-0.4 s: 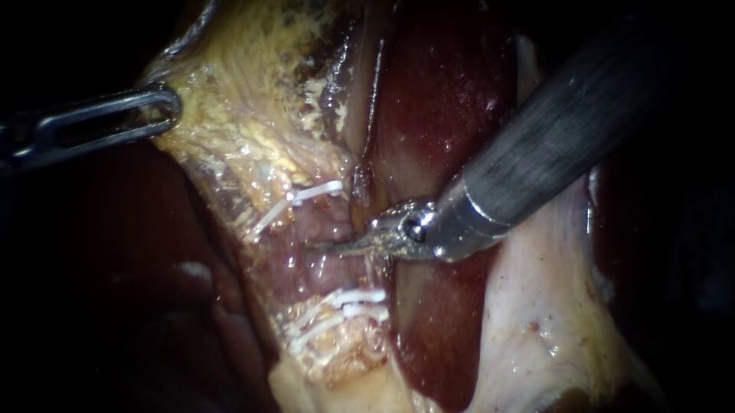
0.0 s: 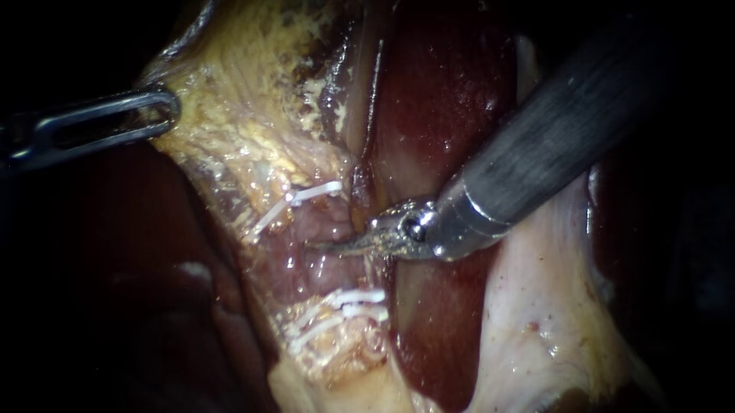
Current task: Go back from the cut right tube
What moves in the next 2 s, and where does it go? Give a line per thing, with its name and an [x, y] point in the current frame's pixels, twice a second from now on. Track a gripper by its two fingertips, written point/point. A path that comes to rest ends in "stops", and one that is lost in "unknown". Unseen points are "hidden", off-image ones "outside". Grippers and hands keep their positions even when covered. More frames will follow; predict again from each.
yellowish gallbladder: [264, 101] [264, 101] [264, 101] [276, 101] [295, 101]
left gripper: [179, 107]/[173, 98] [179, 107]/[173, 98] [179, 108]/[173, 98] [202, 114]/[196, 105] [239, 125]/[235, 116]
right gripper: [310, 243]/[310, 248] [320, 237]/[305, 267] [366, 238]/[369, 284] [402, 224]/[411, 279] [432, 200]/[439, 260]

